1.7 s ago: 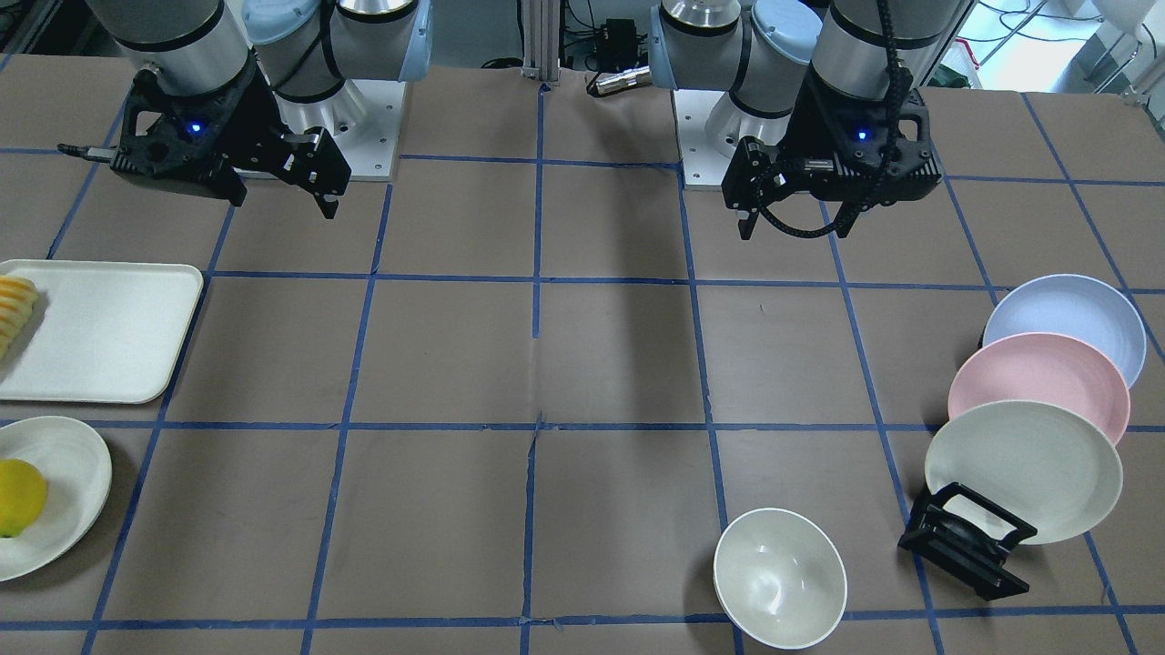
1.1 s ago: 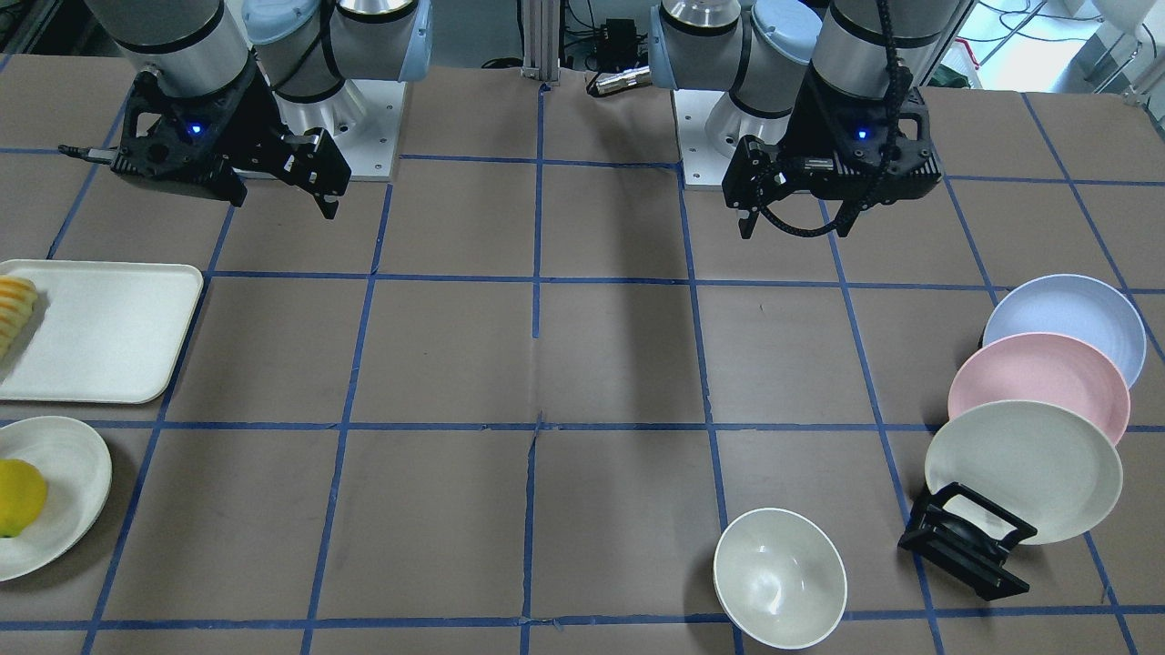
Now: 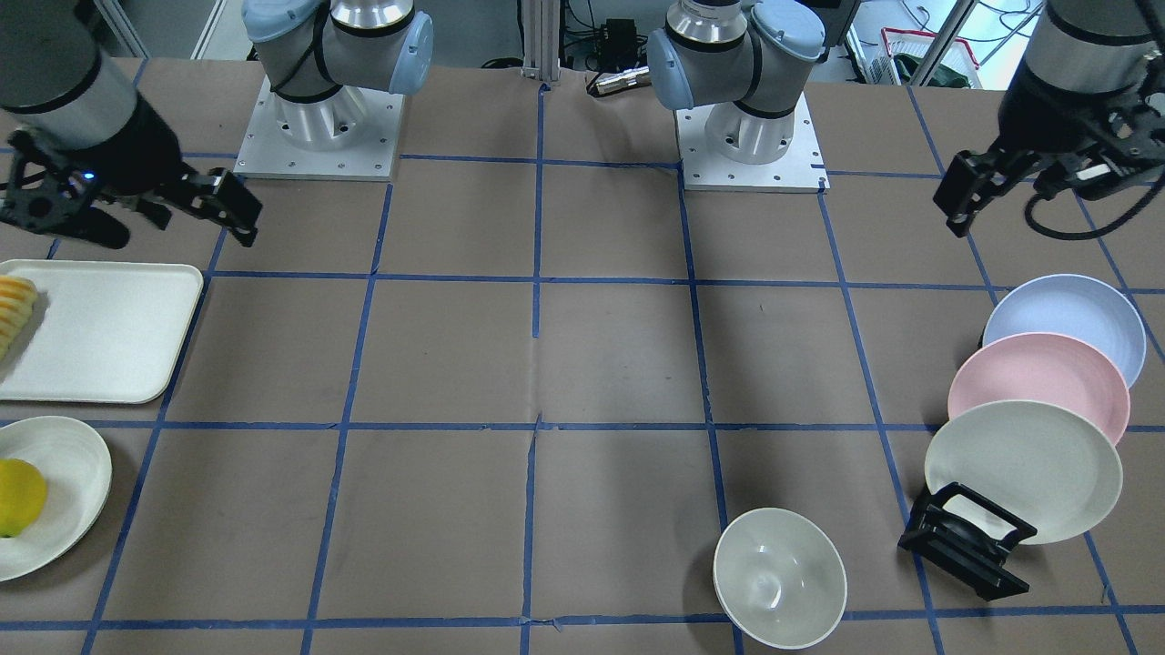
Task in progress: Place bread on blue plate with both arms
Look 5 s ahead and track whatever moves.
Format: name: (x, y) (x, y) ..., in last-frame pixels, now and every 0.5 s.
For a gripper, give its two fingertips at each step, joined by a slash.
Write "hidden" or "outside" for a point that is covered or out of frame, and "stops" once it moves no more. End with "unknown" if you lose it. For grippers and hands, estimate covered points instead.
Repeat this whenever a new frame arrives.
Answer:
ridged yellow bread loaf: (4, 318) (4, 318) (4, 318) (4, 318) (4, 318) (5, 318) (6, 318) (5, 309) (5, 293) (40, 296) (76, 300)
blue plate: (1065, 335) (1065, 335) (1065, 335) (1065, 335) (1065, 335) (1065, 335) (1069, 336) (1082, 335) (1100, 325) (1126, 275) (1151, 225)
robot's left gripper: (1035, 199)/(955, 232) (1139, 180)/(1083, 230) outside/(1153, 252) outside/(1137, 295) (1147, 265)/(1114, 311) (1131, 279)/(1108, 313) (1116, 294)/(1104, 312) (1118, 301)/(1118, 301) (1148, 281)/(1148, 281) outside outside
robot's right gripper: (251, 236)/(172, 221) (99, 235)/(20, 220) (26, 263)/outside (7, 289)/outside (10, 314)/outside (23, 325)/outside (16, 324)/outside outside (10, 289)/outside (55, 289)/(46, 289) (89, 291)/(80, 291)

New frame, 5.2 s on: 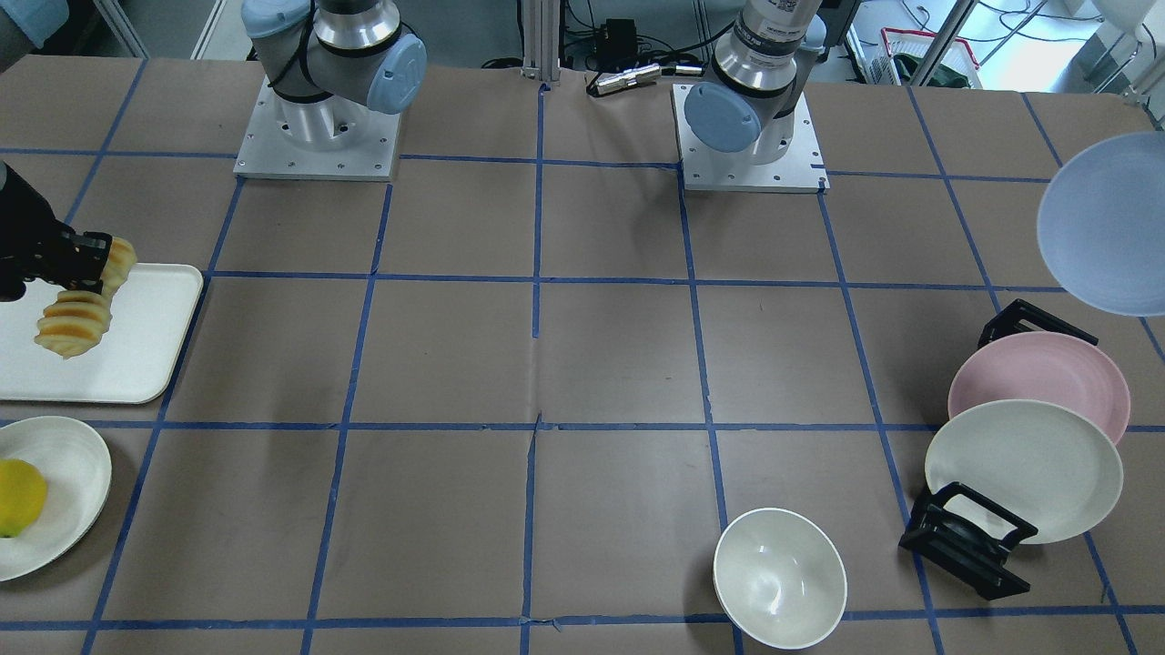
ridged yellow bread loaf: (86, 300) (106, 300) (126, 300) (178, 307) (241, 317) (304, 327) (385, 352) (467, 378) (526, 399) stops
blue plate: (1129, 224) (900, 279) (671, 335) (589, 367) (559, 392) (529, 416) stops
robot's left gripper: outside (1011, 285)/(1011, 285) (736, 362)/(736, 362) (634, 386)/(634, 386) (598, 409)/(598, 409) (590, 433)/(590, 433) (621, 447)/(584, 432) (700, 382)/(628, 360) (787, 255)/(700, 237) (796, 230)/(709, 214) (824, 229)/(736, 233)
robot's right gripper: (96, 290)/(87, 290) (101, 289)/(92, 289) (137, 292)/(128, 292) (178, 288)/(170, 288) (221, 293)/(212, 292) (317, 314)/(309, 313) (413, 339)/(405, 338) (502, 363)/(494, 362) (532, 384)/(525, 384) (533, 390)/(526, 389) (554, 394)/(507, 389)

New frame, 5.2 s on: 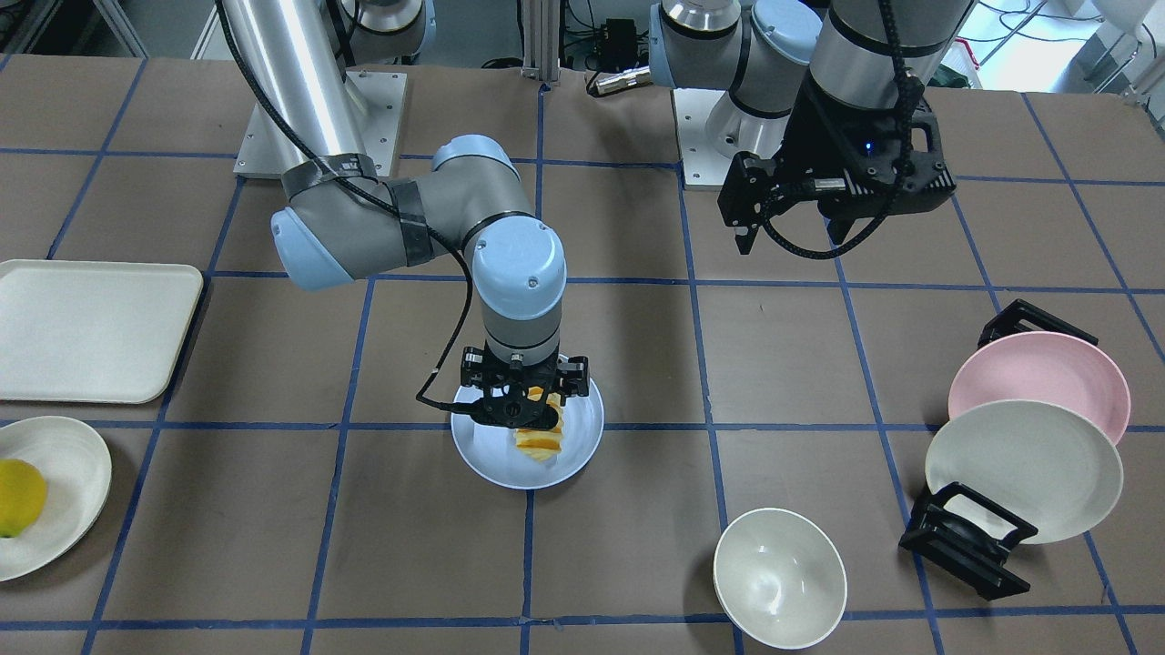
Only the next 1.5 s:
robot's right gripper: (558, 396)/(492, 389) (478, 389)/(405, 377) (373, 299)/(291, 282) (342, 252)/(256, 241)

